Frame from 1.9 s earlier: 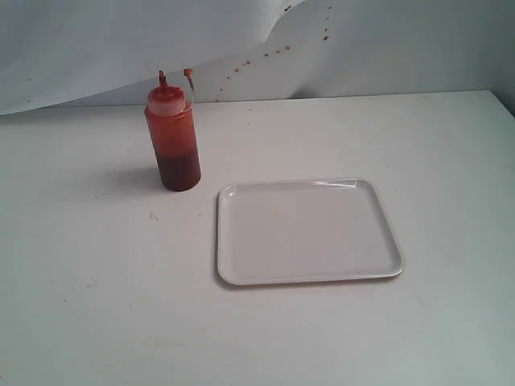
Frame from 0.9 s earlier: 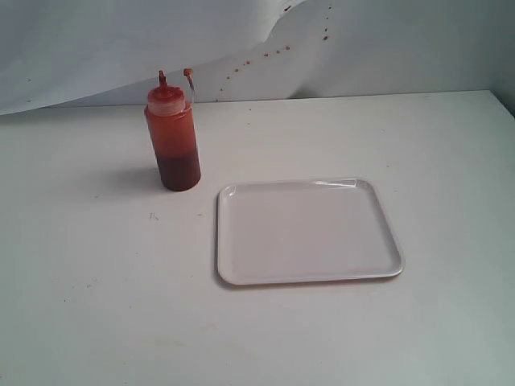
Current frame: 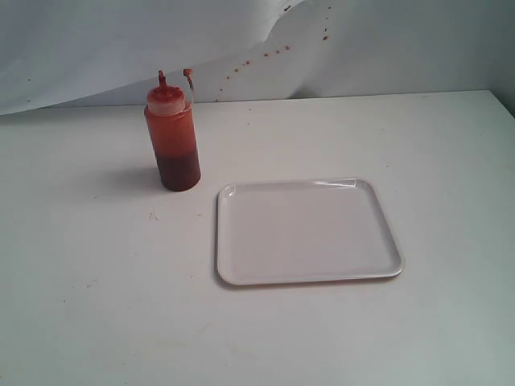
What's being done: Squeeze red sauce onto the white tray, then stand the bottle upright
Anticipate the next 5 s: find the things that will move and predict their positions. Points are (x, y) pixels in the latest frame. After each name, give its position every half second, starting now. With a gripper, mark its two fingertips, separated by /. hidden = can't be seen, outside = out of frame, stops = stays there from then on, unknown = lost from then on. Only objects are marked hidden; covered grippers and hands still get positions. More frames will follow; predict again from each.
robot's left gripper: outside (97, 123)/(97, 123) (138, 171)/(138, 171) (139, 172)/(139, 172) (118, 163)/(160, 179) (108, 157)/(154, 172) (153, 170)/(188, 191) (178, 149)/(211, 175) (173, 151)/(209, 172) (172, 149)/(208, 170) (178, 152)/(203, 166)

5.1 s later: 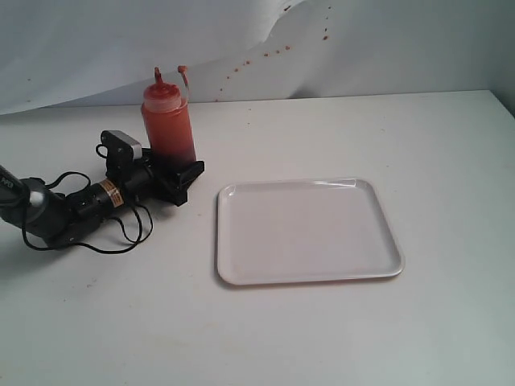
red sauce squeeze bottle: (169, 137) (167, 138) (160, 143) (181, 143) (221, 164) (242, 177) (251, 159) (278, 162) (262, 178) (261, 166) (257, 164)
robot's left gripper: (178, 152)/(203, 166) (178, 151)/(202, 167) (168, 149)/(189, 177) (155, 131)/(176, 172) (215, 158)/(226, 208) (217, 163)/(224, 215) (214, 136)/(221, 186) (246, 116)/(238, 167) (229, 123)/(206, 167) (235, 106)/(209, 147) (236, 105)/(206, 143)
robot's right gripper: outside outside outside outside outside outside outside outside (354, 204)/(429, 144) (283, 210)/(331, 145) (251, 190)/(300, 135)

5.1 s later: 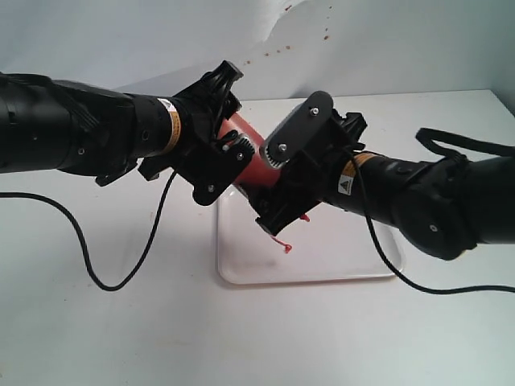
robot's right gripper: (247, 186)/(295, 132) (237, 190)/(282, 139) (233, 182)/(266, 144) (233, 180)/(265, 143) (225, 185)/(273, 133) (240, 187)/(291, 144) (236, 191)/(269, 156) (240, 183)/(269, 153) (230, 185)/(277, 140) (223, 185)/(271, 143) (223, 179)/(256, 151)

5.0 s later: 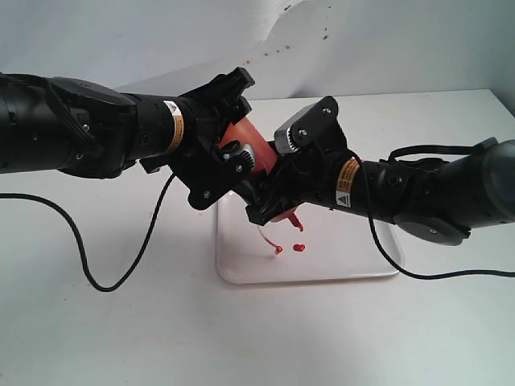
red sauce squeeze bottle: (257, 165) (257, 165) (257, 164) (257, 164) (257, 165) (262, 153) (266, 131) (224, 38) (185, 58) (174, 68) (165, 84)
robot's left gripper: (246, 105)/(211, 138) (246, 105)/(211, 138) (246, 105)/(211, 138) (246, 105)/(211, 138) (246, 105)/(211, 138) (240, 98)/(213, 140) (220, 86)/(206, 135) (178, 25)/(201, 81) (181, 87)/(209, 116) (180, 103)/(208, 132) (164, 116)/(194, 147)
robot's right gripper: (223, 179)/(256, 151) (224, 178)/(256, 150) (214, 183)/(261, 143) (216, 183)/(256, 147) (223, 177)/(254, 150) (212, 171)/(260, 127) (258, 90)/(324, 33) (326, 68)/(401, 34) (207, 94)/(263, 67) (138, 85)/(183, 65) (136, 102)/(178, 83)

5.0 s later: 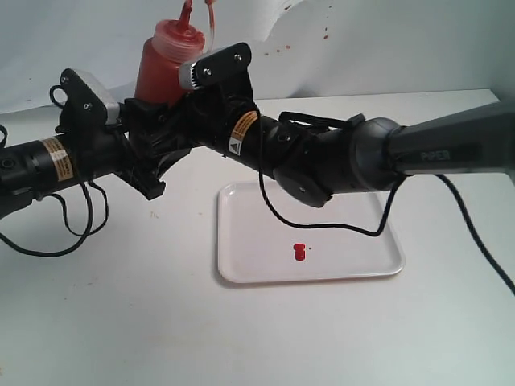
red sauce squeeze bottle: (165, 84) (148, 91) (187, 109) (171, 130) (156, 150) stops
robot's left gripper: (164, 116)/(194, 147) (143, 123)/(173, 156) (145, 132)/(179, 156) (99, 119)/(153, 139) (51, 118)/(119, 132) (36, 112)/(106, 125) (1, 94)/(79, 105) (9, 79)/(22, 79) outside outside outside
robot's right gripper: (136, 102)/(178, 83) (119, 105)/(160, 87) (153, 110)/(191, 97) (160, 137)/(194, 122) (127, 159)/(157, 134) (117, 142)/(170, 113) (74, 40)/(144, 15) outside outside outside outside

